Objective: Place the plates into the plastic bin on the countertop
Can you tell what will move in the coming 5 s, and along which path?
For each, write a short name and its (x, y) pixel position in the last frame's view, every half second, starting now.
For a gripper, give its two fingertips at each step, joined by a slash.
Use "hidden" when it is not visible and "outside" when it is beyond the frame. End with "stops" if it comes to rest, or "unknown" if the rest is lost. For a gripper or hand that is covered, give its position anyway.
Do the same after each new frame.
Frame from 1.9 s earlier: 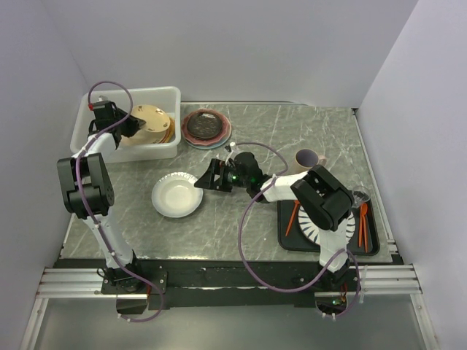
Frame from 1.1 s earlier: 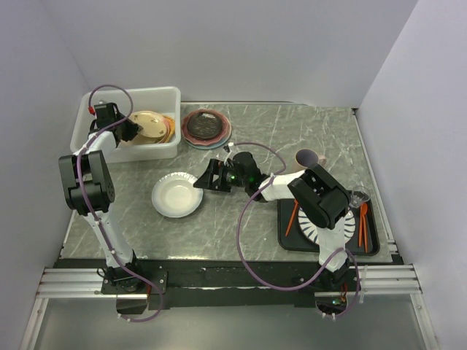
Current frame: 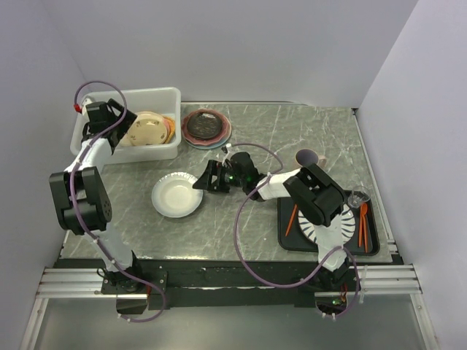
white fluted plate: (177, 195) (177, 195) (177, 195) (185, 195) (195, 195) (200, 195) (205, 189) (208, 187) (210, 187) stops
robot's left gripper: (122, 133)/(135, 115) (126, 128)/(139, 110) (132, 126)/(146, 110) (138, 128)/(154, 114) (150, 143)/(166, 131) (163, 154)/(178, 144) (174, 170)/(190, 162) (185, 184)/(199, 177) (190, 186)/(202, 181) (198, 185)/(199, 185) (198, 185)/(199, 185)
robot's right gripper: (194, 186)/(207, 188) (193, 187)/(200, 189) (195, 188)/(195, 188) (202, 189)/(202, 189) (214, 189)/(214, 189) (218, 188)/(218, 188) (225, 184)/(225, 184) (227, 181)/(227, 181) (229, 182)/(229, 182) stops

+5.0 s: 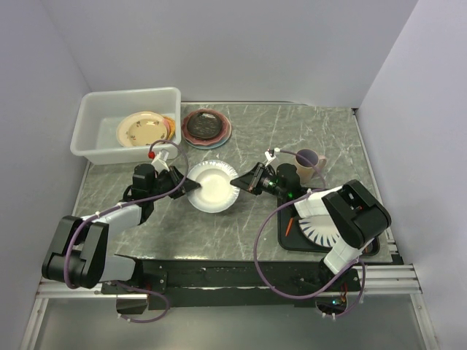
white fluted plate: (213, 186) (213, 187) (213, 190) (213, 191) (213, 192) (211, 175) (207, 151) (195, 134) (180, 119) (163, 108) (145, 107)
robot's left gripper: (198, 185)/(199, 185) (198, 187)/(200, 186) (198, 190)/(199, 189) (198, 191)/(199, 191) (198, 192)/(199, 191) (195, 177)/(196, 176) (191, 152)/(193, 151) (180, 131)/(181, 130) (165, 119)/(166, 117) (149, 114)/(150, 112) (130, 115)/(131, 113)

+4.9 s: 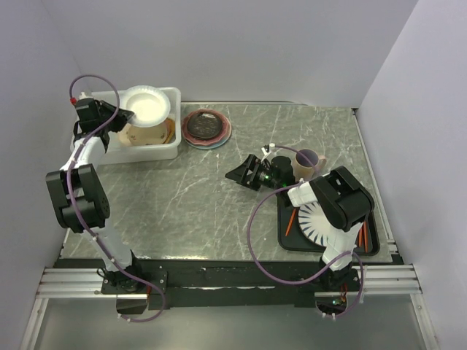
white fluted plate: (145, 106) (144, 114) (144, 122) (146, 126) stops
robot's left gripper: (131, 114)/(132, 113) (131, 128)/(132, 126) (131, 130)/(132, 128) (128, 133)/(134, 122) (121, 131)/(135, 114) (115, 123)/(129, 105) (129, 118)/(146, 102) (158, 122)/(176, 110) (170, 131)/(187, 121) (176, 129)/(193, 120) (178, 129)/(194, 121)
robot's right gripper: (227, 174)/(237, 180) (226, 173)/(237, 179) (226, 174)/(237, 180) (227, 176)/(237, 182) (227, 176)/(237, 182) (226, 175)/(237, 181) (225, 174)/(237, 179) (221, 144)/(234, 149) (221, 124)/(235, 130) (219, 119)/(230, 124) (215, 119)/(225, 124)

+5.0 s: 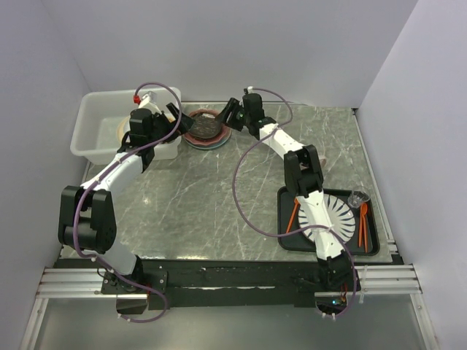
translucent pinkish plate: (204, 125) (204, 125) (200, 123) (203, 123) (205, 122) (211, 128) (215, 126) (215, 123) (209, 127) stops
robot's left gripper: (178, 129)/(195, 120) (179, 129)/(195, 121) (179, 130)/(195, 122) (179, 131)/(195, 123) (181, 130)/(197, 122) (188, 133)/(203, 127) (189, 133)/(203, 127) (190, 134)/(204, 128) (199, 133)/(199, 133) stops
robot's right gripper: (215, 119)/(225, 124) (213, 125)/(221, 130) (216, 130)/(216, 130) (220, 131)/(220, 131) (223, 126)/(223, 126) (228, 135)/(228, 135) (235, 122)/(235, 122) (234, 132)/(234, 132) (224, 133)/(224, 133) (224, 133)/(225, 134) (220, 131)/(232, 136)

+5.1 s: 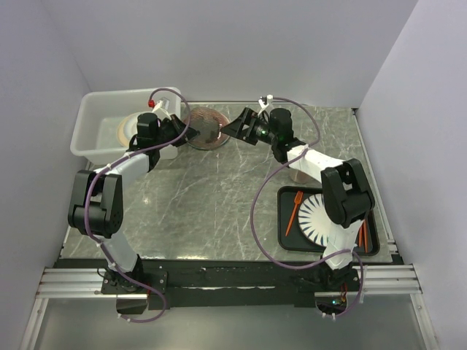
translucent pinkish plate: (207, 128) (202, 123) (172, 114) (155, 112) (151, 116) (148, 125) (145, 130) stops
robot's left gripper: (198, 133)/(199, 132) (195, 129)/(196, 129) (166, 121)/(167, 120) (150, 121)/(151, 120) (146, 125)/(147, 123) (138, 136)/(149, 122) (127, 132)/(140, 116) (122, 136)/(135, 119) (116, 138)/(129, 120) (120, 132)/(134, 115) (124, 131)/(137, 115)
robot's right gripper: (221, 130)/(234, 135) (223, 136)/(237, 140) (224, 140)/(238, 144) (225, 142)/(239, 147) (224, 143)/(239, 148) (222, 141)/(237, 146) (219, 141)/(235, 146) (215, 133)/(230, 137) (211, 124)/(225, 129) (209, 124)/(222, 130) (209, 122)/(221, 129)

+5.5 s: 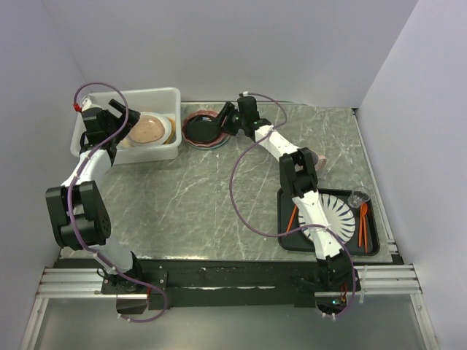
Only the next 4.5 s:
robot's left gripper: (124, 129)/(138, 113) (125, 128)/(139, 113) (128, 128)/(141, 112) (138, 124)/(151, 111) (164, 118)/(180, 109) (181, 128)/(198, 121) (188, 130)/(200, 126) (196, 127)/(196, 127) (196, 127)/(196, 127) (188, 129)/(189, 129)
robot's right gripper: (210, 125)/(219, 130) (216, 131)/(216, 131) (217, 132)/(217, 132) (223, 131)/(223, 131) (226, 126)/(226, 126) (228, 133)/(228, 133) (222, 135)/(222, 135) (223, 137)/(223, 137) (222, 136)/(224, 138) (217, 131)/(228, 139)

